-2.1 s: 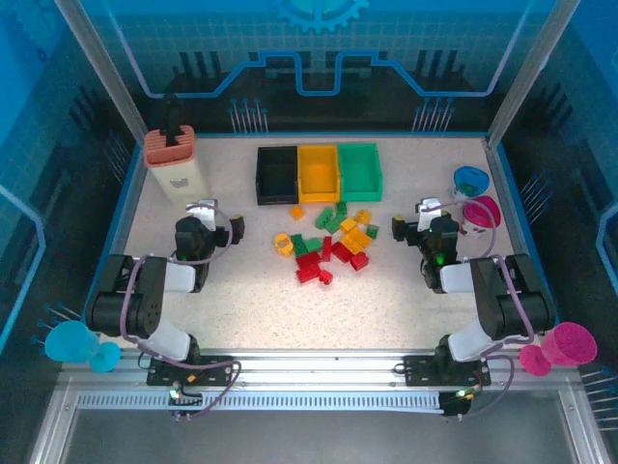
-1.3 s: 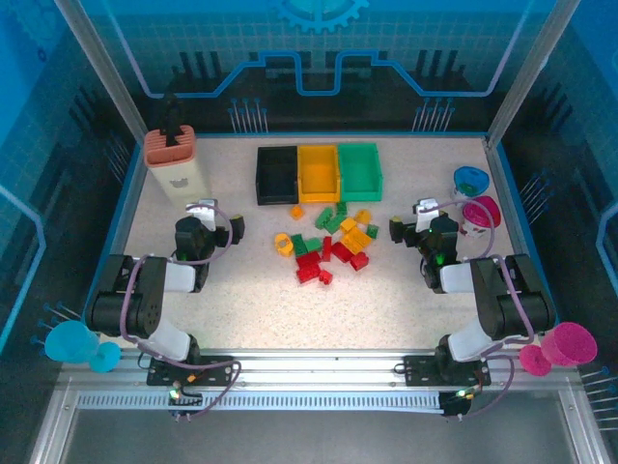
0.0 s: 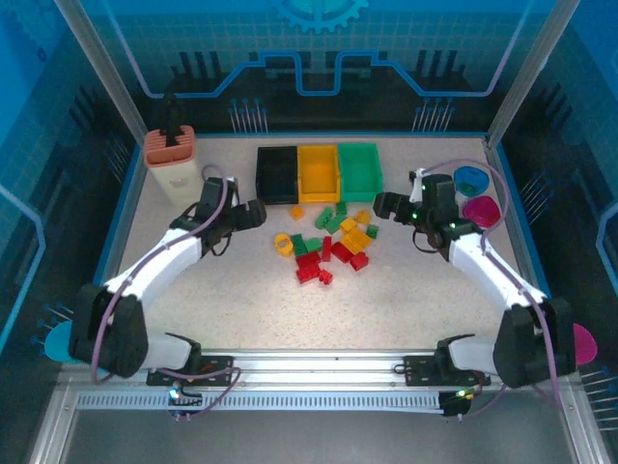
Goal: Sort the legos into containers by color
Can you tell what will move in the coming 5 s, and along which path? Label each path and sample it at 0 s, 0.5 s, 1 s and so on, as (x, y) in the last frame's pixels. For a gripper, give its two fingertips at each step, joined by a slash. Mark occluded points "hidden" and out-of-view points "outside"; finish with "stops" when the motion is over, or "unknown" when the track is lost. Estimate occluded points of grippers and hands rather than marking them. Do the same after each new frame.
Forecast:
black bin: (277, 175) (277, 175) (277, 175) (278, 175) (278, 177) (278, 188) stops
yellow bin: (319, 174) (319, 174) (319, 174) (319, 174) (320, 176) (321, 187) stops
green bin: (360, 172) (360, 172) (360, 172) (361, 172) (361, 175) (363, 186) stops
long green brick: (335, 223) (335, 223) (335, 223) (335, 223) (335, 226) (332, 234) stops
small green brick: (342, 209) (342, 209) (342, 209) (342, 209) (342, 211) (342, 221) (343, 226) hidden hidden hidden (343, 225)
small orange-yellow brick: (296, 213) (296, 213) (296, 213) (296, 213) (296, 213) (299, 220) stops
curved yellow brick: (363, 217) (363, 217) (363, 217) (363, 217) (363, 217) (364, 224) (364, 229) stops
robot's left gripper: (230, 216)/(259, 210) (244, 189)/(267, 184) (246, 189)/(264, 185) (253, 185)/(265, 182) (258, 184)/(261, 184) (258, 199)/(260, 199) (259, 193)/(262, 193) (248, 197)/(270, 192) (226, 219)/(251, 213) (205, 243)/(232, 238) (202, 246)/(229, 241)
robot's right gripper: (379, 200)/(408, 205) (374, 185)/(394, 188) (375, 181)/(388, 183) (374, 178)/(384, 179) (377, 177)/(381, 178) (382, 196)/(385, 196) (381, 188)/(384, 188) (378, 186)/(395, 187) (347, 196)/(368, 189) (323, 227)/(339, 213) (316, 218)/(335, 203)

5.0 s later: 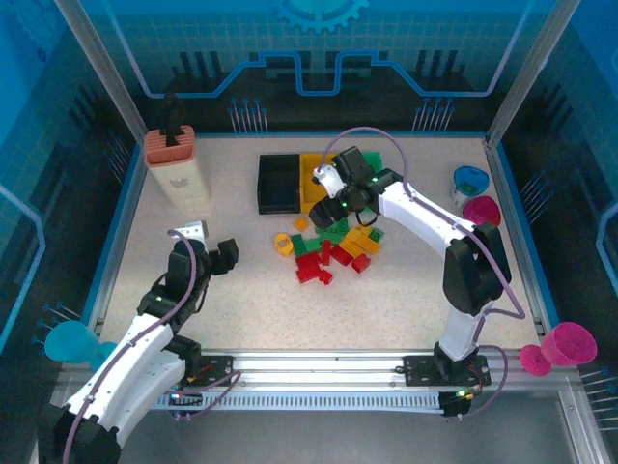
long green brick: (325, 226) (325, 226) hidden hidden (326, 227) (336, 217) (347, 205) (359, 192) stops
robot's left gripper: (202, 246)/(229, 241) (202, 246)/(229, 241) (202, 246)/(229, 241) (202, 246)/(229, 241) (202, 246)/(229, 241) (202, 246)/(229, 241) (220, 251)/(246, 251) (255, 257)/(281, 258) (287, 258)/(309, 258) (284, 255)/(300, 254) (284, 244)/(301, 241)
robot's right gripper: (316, 218)/(335, 203) (315, 230)/(334, 220) (315, 229)/(335, 220) (311, 232)/(330, 223) (319, 229)/(328, 224) (322, 214)/(328, 210) (359, 173)/(365, 172) (350, 170)/(372, 167) (359, 192)/(380, 188) (362, 198)/(382, 195) (363, 199)/(382, 196)

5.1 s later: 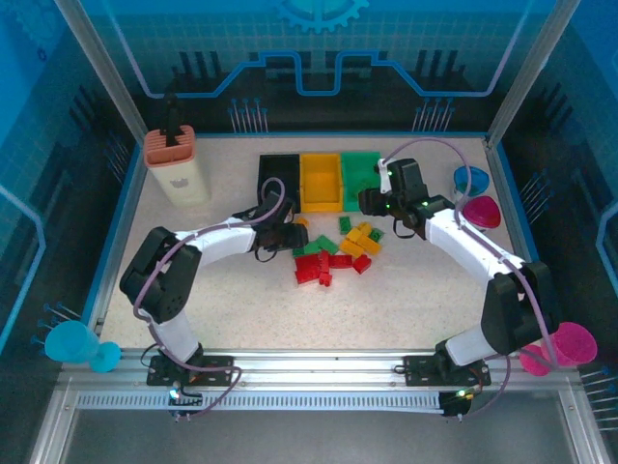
dark green brick: (297, 245) (297, 245) (297, 246) (293, 246) (291, 246) hidden hidden hidden (359, 187) stops
robot's left gripper: (285, 242)/(302, 239) (292, 242)/(309, 240) (288, 241)/(306, 240) (287, 245)/(299, 245) (289, 230)/(299, 230) (327, 189)/(337, 190) (353, 174)/(363, 175) (357, 160)/(379, 163) (335, 157)/(360, 162) (289, 215)/(315, 221) (265, 239)/(290, 243)
robot's right gripper: (364, 198)/(383, 195) (366, 199)/(384, 197) (367, 203)/(385, 200) (369, 201)/(387, 198) (374, 206)/(392, 205) (380, 232)/(397, 232) (381, 239)/(398, 239) (382, 240)/(399, 240) (378, 243)/(398, 243) (375, 228)/(391, 230) (374, 227)/(391, 230)

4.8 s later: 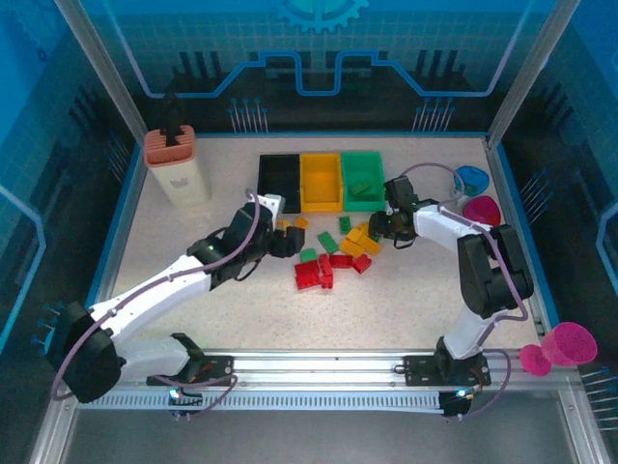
small green brick: (376, 235) (376, 235) hidden hidden hidden (368, 191) stops
robot's left gripper: (274, 228)/(300, 233) (259, 242)/(285, 246) (257, 245)/(283, 249) (256, 246)/(282, 249) (256, 256)/(281, 258) (262, 261)/(287, 264) (289, 249)/(314, 252) (297, 253)/(318, 255) (301, 252)/(316, 253) (302, 250)/(313, 251) (316, 222)/(327, 223)
robot's right gripper: (375, 230)/(392, 232) (372, 229)/(389, 231) (375, 233)/(385, 234) (375, 213)/(385, 214) (361, 173)/(373, 174) (362, 182)/(384, 183) (370, 198)/(391, 199) (374, 212)/(394, 214) (376, 216)/(395, 217) (377, 216)/(397, 217) (383, 225)/(402, 227)

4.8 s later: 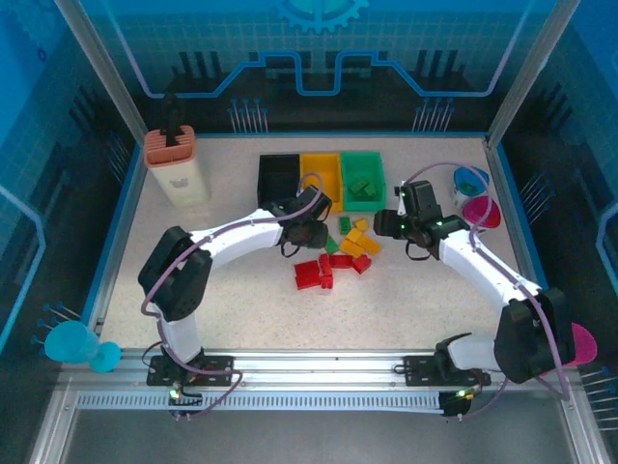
robot's left gripper: (308, 236)/(319, 238) (332, 185)/(343, 186) (349, 168)/(360, 169) (346, 161)/(371, 163) (317, 163)/(344, 167) (279, 211)/(306, 216) (259, 244)/(285, 246) (250, 255)/(277, 256) (247, 256)/(274, 256) (245, 256)/(272, 257) (242, 262)/(268, 262)
robot's right gripper: (380, 222)/(399, 223) (385, 236)/(404, 238) (387, 238)/(405, 241) (385, 237)/(404, 240) (366, 235)/(386, 233) (329, 230)/(348, 224) (319, 234)/(337, 228) (317, 244)/(333, 237) (322, 247)/(331, 242) (326, 221)/(335, 217) (358, 172)/(367, 171)

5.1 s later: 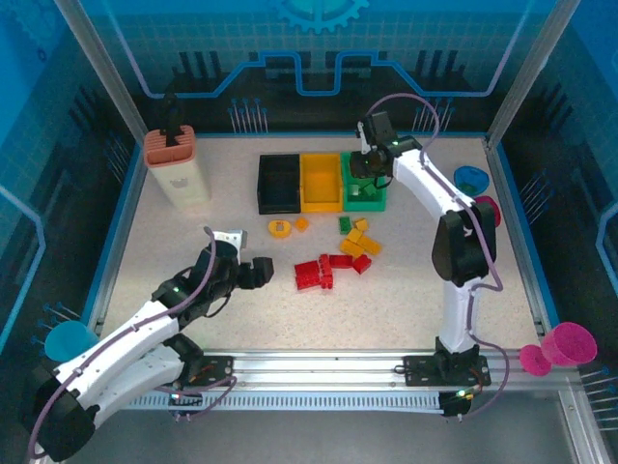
small green brick: (345, 225) (345, 225) (345, 225) (345, 225) (343, 227) (340, 229) hidden hidden hidden (363, 195) (363, 195)
robot's left gripper: (242, 262)/(268, 262) (241, 263)/(267, 263) (242, 264)/(268, 264) (241, 265)/(267, 265) (241, 265)/(267, 265) (241, 265)/(267, 265) (241, 265)/(267, 265) (248, 263)/(273, 265) (252, 266)/(277, 269) (253, 270)/(278, 273) (265, 245)/(295, 246)
robot's right gripper: (356, 169)/(366, 168) (353, 180)/(373, 178) (337, 216)/(356, 212) (334, 225)/(352, 221) (333, 223)/(350, 219) (329, 230)/(346, 226) (331, 233)/(340, 230) (344, 199)/(353, 198) (360, 169)/(369, 169) (357, 170)/(380, 171) (358, 200)/(380, 199)

